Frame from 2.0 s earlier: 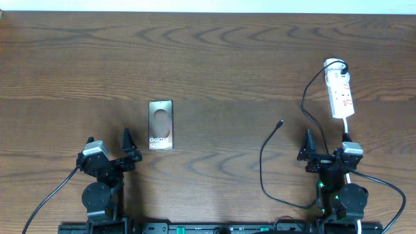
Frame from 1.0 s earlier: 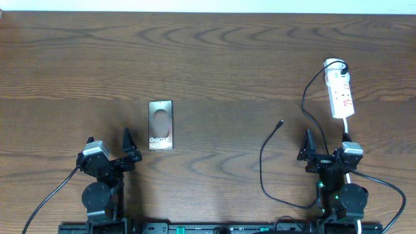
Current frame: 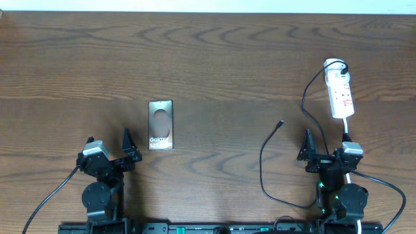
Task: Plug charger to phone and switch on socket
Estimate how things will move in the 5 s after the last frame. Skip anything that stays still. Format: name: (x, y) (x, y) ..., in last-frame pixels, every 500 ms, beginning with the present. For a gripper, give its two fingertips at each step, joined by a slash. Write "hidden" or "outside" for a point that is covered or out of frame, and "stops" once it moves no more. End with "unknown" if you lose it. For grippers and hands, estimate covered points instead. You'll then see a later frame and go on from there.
robot's left gripper: (93, 138)/(126, 130) (93, 138)/(126, 130) (93, 138)/(126, 130) (97, 137)/(130, 130) (112, 127)/(145, 127) (110, 108)/(144, 105) (124, 95)/(161, 95) (134, 103)/(168, 105) (142, 114)/(173, 114) (143, 120)/(173, 118) (145, 125)/(173, 123)

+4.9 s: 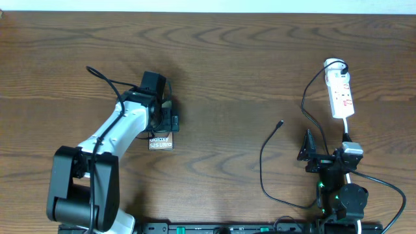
Galaxy smartphone: (161, 125) (161, 125) (161, 125) (161, 125) (163, 126) (163, 126) (163, 126) (162, 126) (160, 127) (162, 125) (175, 122)
robot's left gripper: (144, 126)/(173, 124) (146, 128)/(175, 126) (147, 127)/(175, 125) (151, 124)/(179, 123) (151, 128)/(179, 127) (151, 130)/(179, 125) (149, 130)/(175, 123) (151, 128)/(173, 124) (150, 129)/(172, 126) (148, 127)/(171, 123) (164, 123)/(186, 115)

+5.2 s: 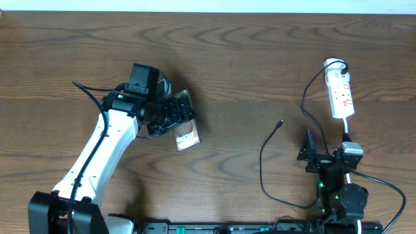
Galaxy smartphone: (183, 121) (198, 122) (206, 119) (204, 108) (203, 102) (205, 103) (211, 107) stops
robot's left gripper: (176, 125)/(196, 115) (198, 130)/(213, 115) (202, 127)/(216, 112) (196, 113)/(210, 98) (196, 109)/(210, 92) (198, 111)/(210, 92) (207, 115)/(217, 95) (207, 115)/(217, 95) (206, 114)/(216, 94) stops
robot's right gripper: (308, 131)/(342, 135) (308, 131)/(342, 135) (308, 131)/(342, 135) (308, 131)/(342, 135) (303, 131)/(330, 134) (282, 142)/(294, 138) (273, 148)/(286, 144) (273, 147)/(290, 144) (259, 149)/(276, 140) (219, 155)/(239, 138) (199, 123)/(219, 115)

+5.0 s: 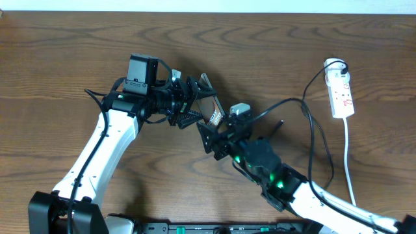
Galaxy smartphone: (209, 105) (210, 105) (210, 105) (216, 107) (226, 109) (221, 99) (241, 124) (228, 124) (204, 121) (180, 118) (177, 122)
robot's left gripper: (205, 113)/(215, 93) (203, 112)/(214, 92) (204, 109)/(214, 89) (170, 91)/(187, 73) (122, 160)/(151, 139) (96, 181)/(123, 158) (117, 160)/(135, 137) (164, 146)/(169, 126) (167, 143)/(170, 124) (166, 137)/(169, 121) (176, 129)/(180, 118)
robot's right gripper: (199, 123)/(219, 115) (206, 112)/(211, 110) (211, 110)/(211, 110) (229, 103)/(229, 103) (232, 109)/(232, 109) (236, 102)/(236, 102) (251, 130)/(251, 130) (239, 130)/(239, 130) (209, 126)/(209, 126) (194, 123)/(194, 123) (187, 133)/(187, 133)

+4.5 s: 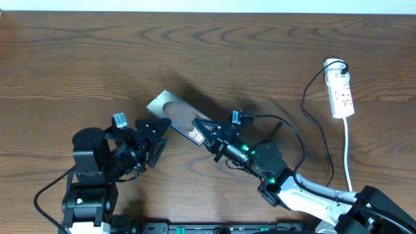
Galaxy smartphone: (180, 118) (177, 122) (174, 127) (174, 124) (172, 122) (173, 122) (182, 123) (184, 124) (189, 114) (201, 110) (202, 111)
robot's left gripper: (166, 137)/(169, 121) (176, 129)/(180, 118) (177, 122)/(179, 115) (178, 117)/(178, 116) (178, 116)/(178, 115) (177, 112)/(178, 111) (186, 118)/(186, 117) (187, 118)/(188, 118) (190, 108)/(190, 107) (204, 105)/(205, 104) (205, 107)/(205, 106)
robot's right gripper: (194, 123)/(194, 123) (187, 133)/(187, 133) (187, 132)/(187, 132) (188, 129)/(187, 129) (188, 127)/(186, 136) (195, 123)/(202, 131) (214, 131)/(229, 136) (247, 145)/(265, 151) (254, 157)/(276, 165) (290, 156)/(319, 168) (293, 150)/(325, 165)

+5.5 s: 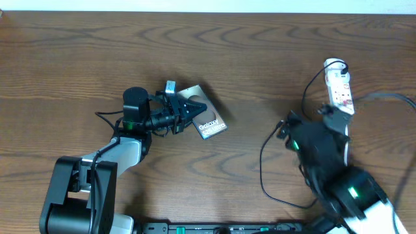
Galaxy smartphone: (202, 112) (202, 112) (202, 112) (202, 114) (202, 114) (202, 114) (201, 113) (199, 111) (197, 109) (199, 107) (205, 103)
black charger cable: (300, 148) (300, 148) (300, 148) (300, 148) (298, 147) (298, 147) (297, 147) (295, 148) (294, 148) (291, 149) (288, 151)
robot's left gripper: (206, 107)/(206, 107) (206, 108)/(206, 107) (206, 108)/(206, 107) (206, 109)/(207, 108) (207, 109)/(207, 108) (207, 109)/(207, 108) (206, 109)/(206, 108) (205, 109)/(205, 108) (201, 106)/(201, 105) (202, 98)/(202, 98) (216, 103)/(216, 103)
robot's right gripper: (290, 113)/(324, 128) (291, 142)/(317, 153) (283, 141)/(295, 152) (272, 136)/(281, 147) (268, 127)/(279, 140) (268, 128)/(281, 142) (256, 126)/(269, 135) (262, 132)/(262, 132) (255, 128)/(255, 128) (240, 166)/(240, 166) (228, 158)/(228, 158)

